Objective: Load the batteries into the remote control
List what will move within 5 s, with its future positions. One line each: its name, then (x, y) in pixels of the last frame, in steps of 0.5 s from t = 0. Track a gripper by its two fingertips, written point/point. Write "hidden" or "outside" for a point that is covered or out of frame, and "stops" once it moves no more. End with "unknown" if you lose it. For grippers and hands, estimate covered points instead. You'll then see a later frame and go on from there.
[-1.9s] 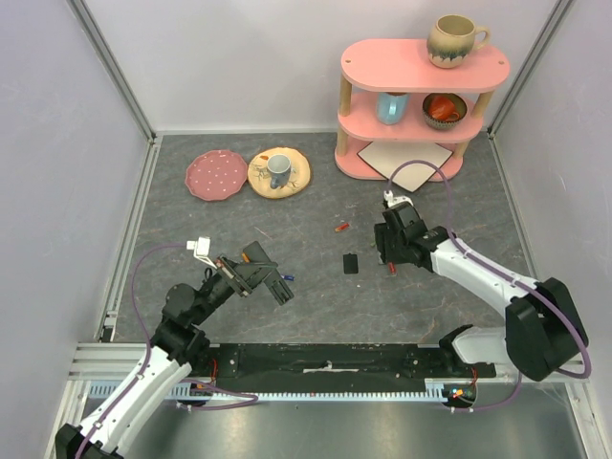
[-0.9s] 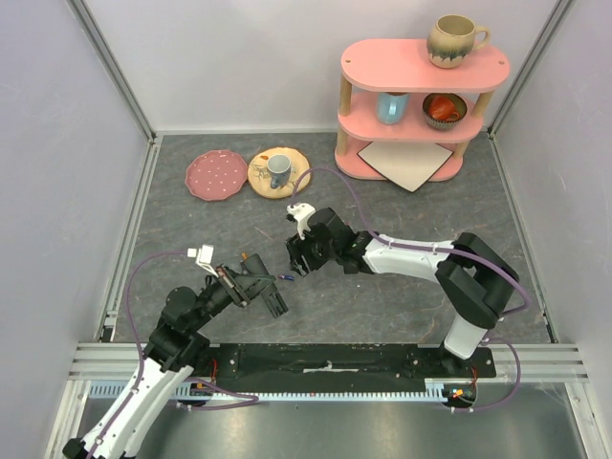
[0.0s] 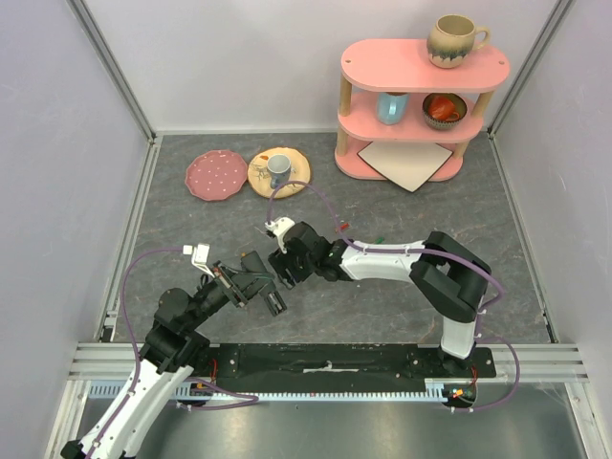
robot's right gripper: (281, 279)/(297, 264) (280, 281)/(292, 269) (290, 272)/(291, 271) (323, 255)/(323, 255) (327, 245)/(327, 245) (322, 252)/(323, 248) (323, 246)/(328, 235) (313, 222)/(341, 219) (320, 241)/(344, 245) (317, 243)/(340, 245) (318, 245)/(336, 246)

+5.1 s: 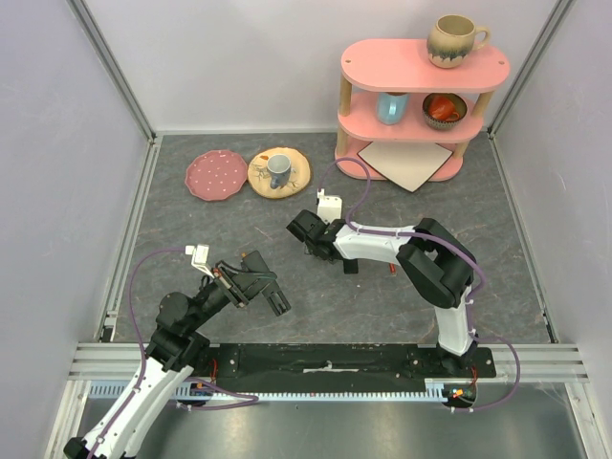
robot's right gripper: (318, 245)/(335, 246) (320, 246)/(333, 247) (322, 237)/(333, 228) (321, 262)/(326, 249) (320, 271)/(324, 258) (317, 271)/(329, 249) (317, 251)/(335, 249) (319, 261)/(333, 261) (320, 263)/(328, 264) (322, 263)/(328, 262) (324, 260)/(330, 260)

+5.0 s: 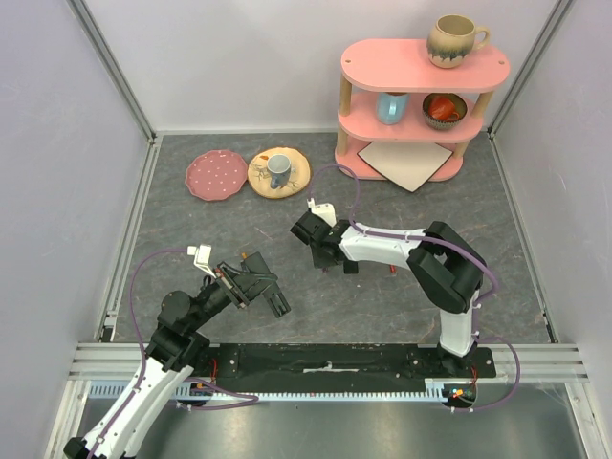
black remote control: (266, 284) (266, 284) (270, 277) (281, 271) (285, 263) stops
robot's left gripper: (274, 274)/(275, 275) (274, 274)/(275, 275) (276, 268)/(277, 268) (289, 263)/(290, 263) (292, 253)/(293, 252) stops
robot's right gripper: (324, 261)/(330, 260) (327, 260)/(328, 260) (329, 241)/(330, 241) (309, 261)/(310, 261) (295, 266)/(296, 266) (292, 269)/(293, 268) (295, 269)/(296, 269) (295, 275)/(295, 275) stops

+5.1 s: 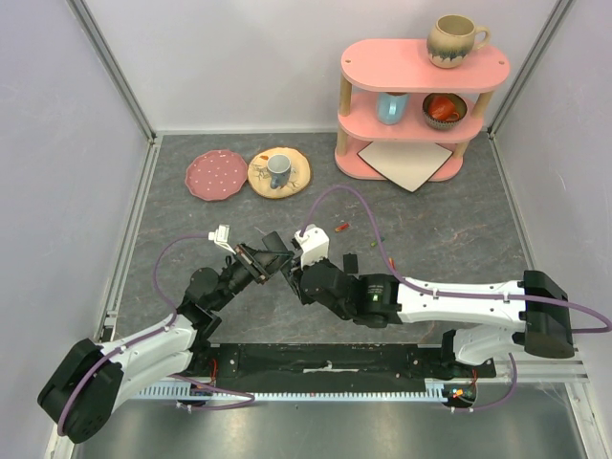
robot's right gripper: (292, 277)/(294, 276) (290, 278)/(298, 274) (284, 277)/(300, 269) (290, 267)/(311, 257) (312, 265)/(336, 259) (293, 270)/(307, 266) (291, 274)/(305, 272) (290, 271)/(302, 272) (288, 270)/(298, 271) (289, 271)/(294, 272) (289, 271)/(289, 271)

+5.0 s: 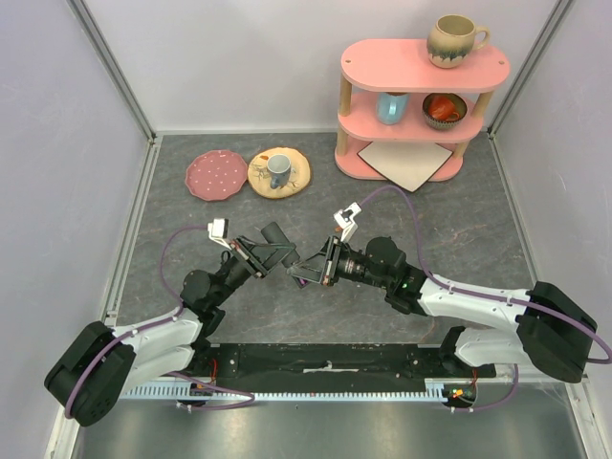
black remote control: (286, 255) (285, 254) (285, 256) (285, 266) (279, 269) (281, 270) (282, 271) (284, 271) (287, 270) stops
blue and purple battery: (298, 277) (296, 274) (297, 275) (295, 286) (290, 291) (291, 291) (292, 292) (294, 292) (297, 290) stops
red and orange battery: hidden hidden (391, 267) (391, 267) hidden hidden hidden hidden (367, 257) (330, 273) (310, 282)
robot's left gripper: (294, 243)/(294, 243) (293, 243)/(293, 243) (292, 245)/(292, 245) (292, 255)/(292, 255) (286, 259)/(286, 259) (289, 259)/(289, 260) (289, 259)/(289, 260) (290, 260)/(290, 260) (296, 260)/(296, 260) stops
robot's right gripper: (289, 271)/(289, 271) (288, 274)/(300, 276) (307, 251)/(325, 242) (381, 250)/(397, 251) (391, 266)/(403, 267) (389, 268)/(400, 268) (390, 267)/(395, 267) (390, 269)/(390, 269) (358, 252)/(358, 252) (332, 277)/(332, 277) (313, 285)/(313, 284)

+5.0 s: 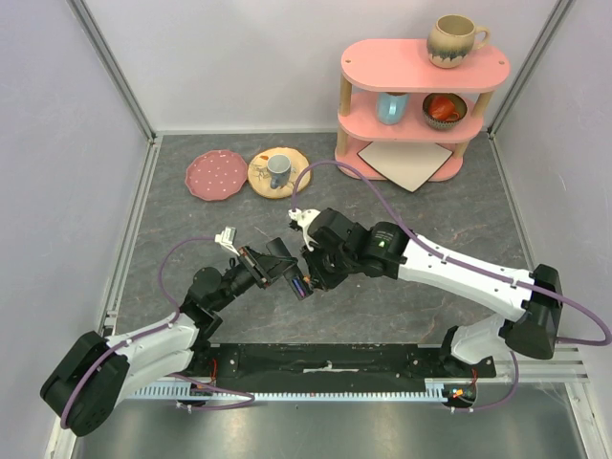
robot's right gripper: (313, 285)/(313, 285) (308, 289)/(308, 289) (307, 289)/(307, 289) (306, 287)/(306, 287) (305, 284)/(305, 284) (304, 285)/(307, 282) (303, 285)/(312, 278) (298, 280)/(311, 270) (292, 264)/(308, 253) (309, 267)/(326, 261) (305, 284)/(316, 278)

